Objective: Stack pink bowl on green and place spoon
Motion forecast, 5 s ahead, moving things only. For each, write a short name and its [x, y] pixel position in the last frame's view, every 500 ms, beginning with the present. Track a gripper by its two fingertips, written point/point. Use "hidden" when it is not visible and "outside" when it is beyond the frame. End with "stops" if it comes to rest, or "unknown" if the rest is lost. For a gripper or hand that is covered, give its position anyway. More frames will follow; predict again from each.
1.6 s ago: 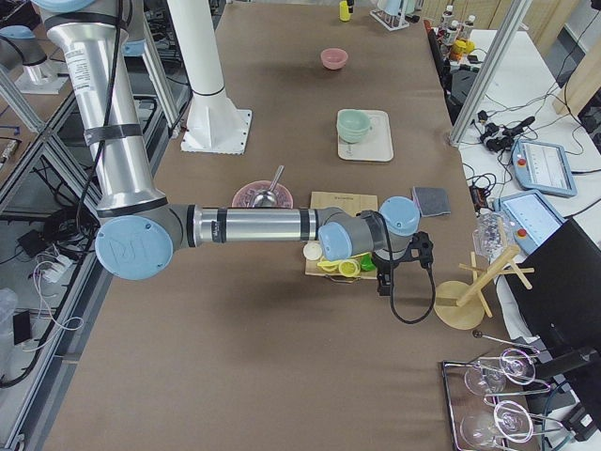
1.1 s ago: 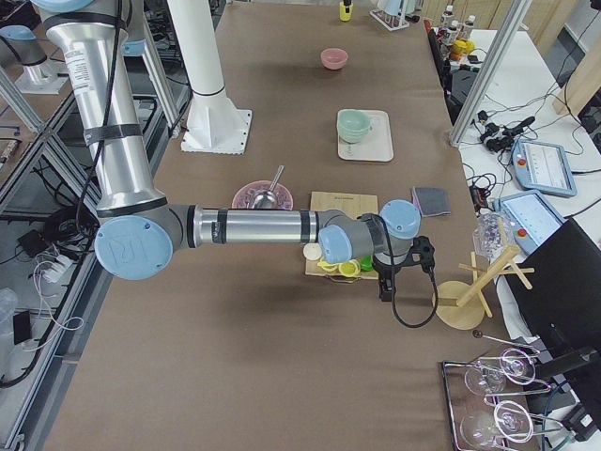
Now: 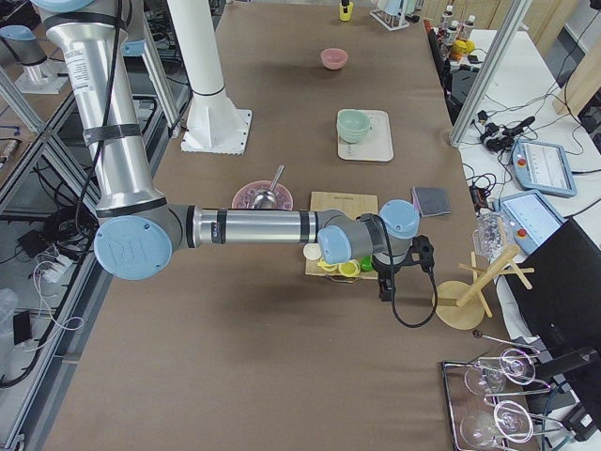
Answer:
small pink bowl: [334, 58] [334, 58] [334, 58] [334, 58] [334, 58] [334, 58] [334, 58] [335, 60] [339, 69] [344, 80] [349, 96]
robot's left gripper: [344, 8]/[343, 16] [345, 10]/[343, 17] [344, 10]/[343, 18] [345, 11]/[344, 18] [348, 18]/[348, 25] [347, 37]/[348, 44] [336, 47]/[336, 54] [331, 53]/[331, 58] [333, 58]/[333, 58] [339, 77]/[339, 78] [346, 91]/[346, 92]
robot's right gripper: [378, 268]/[383, 297] [377, 268]/[381, 298] [376, 266]/[381, 295] [375, 264]/[380, 292] [375, 258]/[381, 286] [375, 249]/[380, 276] [369, 236]/[374, 262] [365, 230]/[368, 256] [361, 226]/[364, 251] [356, 217]/[357, 240] [358, 216]/[359, 237]

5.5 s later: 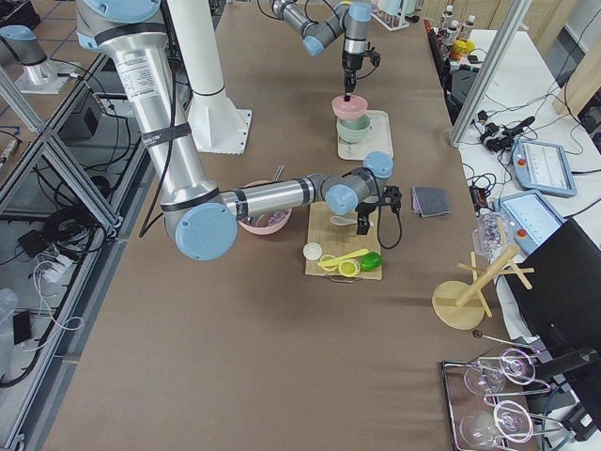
white spoon: [348, 222] [348, 222] [348, 222] [352, 188] [356, 147] [356, 126] [357, 119] [358, 124] stops
robot's left gripper: [346, 105]/[346, 105] [350, 105]/[350, 106] [354, 105]/[354, 106] [354, 96]/[356, 102] [349, 60]/[350, 65] [343, 49]/[342, 55] [343, 49]/[342, 55] [340, 45]/[339, 51] [334, 25]/[329, 33] [332, 10]/[328, 18] [333, 10]/[329, 18]
robot's right gripper: [358, 214]/[359, 234] [357, 216]/[358, 233] [356, 218]/[357, 232] [361, 203]/[361, 207] [369, 147]/[368, 151] [367, 116]/[365, 119] [370, 114]/[364, 127] [371, 166]/[366, 187] [368, 243]/[374, 268] [367, 269]/[376, 296] [367, 268]/[376, 297]

